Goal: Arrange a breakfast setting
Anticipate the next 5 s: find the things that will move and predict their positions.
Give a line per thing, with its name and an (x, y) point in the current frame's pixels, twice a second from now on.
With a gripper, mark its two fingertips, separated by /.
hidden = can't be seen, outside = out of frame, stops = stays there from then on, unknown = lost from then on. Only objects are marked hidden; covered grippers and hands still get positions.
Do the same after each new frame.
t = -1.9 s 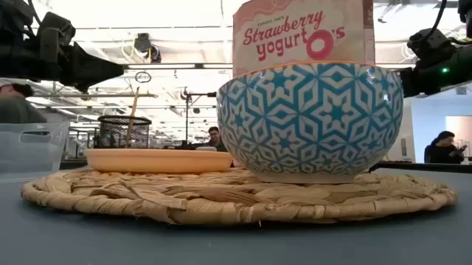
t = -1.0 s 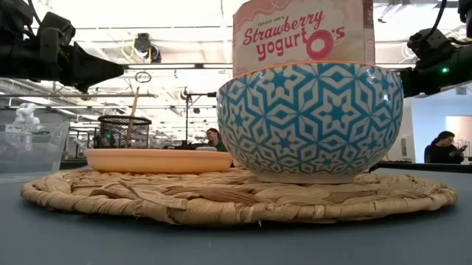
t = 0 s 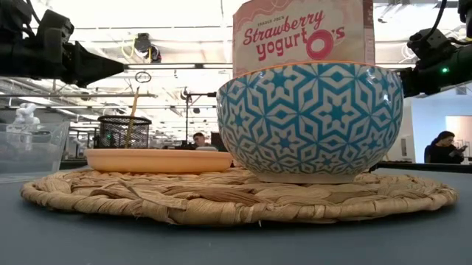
robot's left gripper: (125, 70)/(124, 67) (125, 66)/(124, 62) (125, 69)/(125, 63) (125, 70)/(125, 63) (125, 70)/(125, 62) (125, 77)/(124, 53) (125, 75)/(123, 43) (129, 48)/(119, 11) (157, 47)/(152, 11) (195, 45)/(196, 15) (208, 65)/(212, 42)
robot's right gripper: (389, 89)/(389, 89) (389, 89)/(389, 89) (389, 89)/(389, 89) (389, 89)/(389, 89) (389, 89)/(389, 89) (389, 89)/(389, 89) (389, 89)/(389, 89) (389, 89)/(389, 89) (389, 89)/(389, 89) (389, 89)/(389, 89) (362, 81)/(362, 81)

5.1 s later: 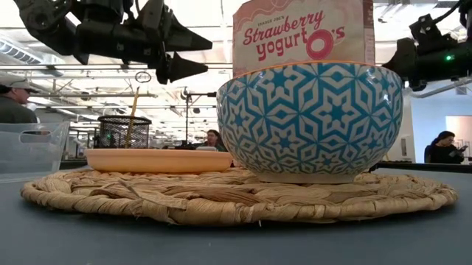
pink strawberry yogurt cereal box: (303, 82) (303, 82) (303, 82) (303, 82) (303, 83) (302, 83) (297, 84) (292, 72) (284, 42) (276, 24) (268, 10)
robot's left gripper: (209, 67)/(212, 44) (221, 66)/(224, 46) (258, 80)/(258, 60) (260, 81)/(261, 58) (261, 77)/(264, 59) (261, 74)/(263, 65) (262, 71)/(262, 68) (260, 54)/(260, 54) (251, 27)/(251, 27) outside (236, 1)/(236, 1)

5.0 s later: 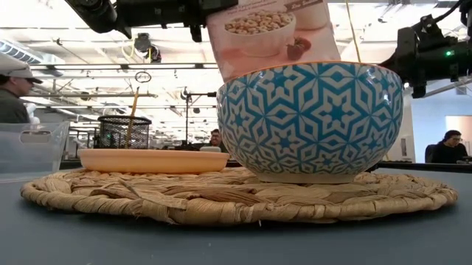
robot's right gripper: (361, 79)/(362, 79) (358, 55)/(361, 70) (365, 19)/(360, 48) outside/(353, 26) outside/(333, 10) (314, 17)/(317, 35) (300, 25)/(300, 46) (293, 26)/(291, 41) (292, 28)/(291, 36) (292, 24)/(291, 31) (292, 22)/(291, 29)

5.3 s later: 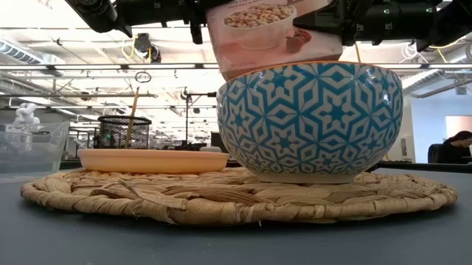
pink strawberry yogurt cereal box: (268, 4) (269, 2) (273, 1) (281, 0) (289, 0) (284, 0) (276, 0) (269, 0) (261, 0) (252, 0) (245, 0)
robot's left gripper: outside (236, 7)/outside (229, 7)/outside (204, 12)/outside (198, 29)/(197, 12) (213, 16)/outside (215, 14)/outside (210, 3)/outside outside outside outside
robot's right gripper: (292, 22)/(291, 29) (292, 21)/(291, 28) (293, 8)/(292, 16) outside outside outside outside outside outside outside outside

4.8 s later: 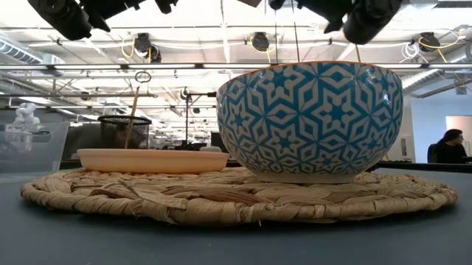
robot's right gripper: outside outside outside outside outside outside outside outside outside (314, 5)/(302, 21) outside/(298, 13)

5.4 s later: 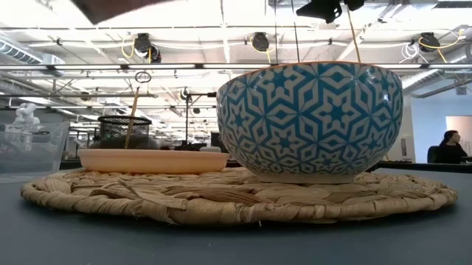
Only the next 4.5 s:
pink strawberry yogurt cereal box: (159, 0) (177, 0) (184, 21) (183, 7) (184, 18) (180, 28) (181, 21) (180, 11) (175, 6) (170, 9)
robot's left gripper: outside outside (150, 7)/outside outside outside (146, 3)/outside outside outside outside outside

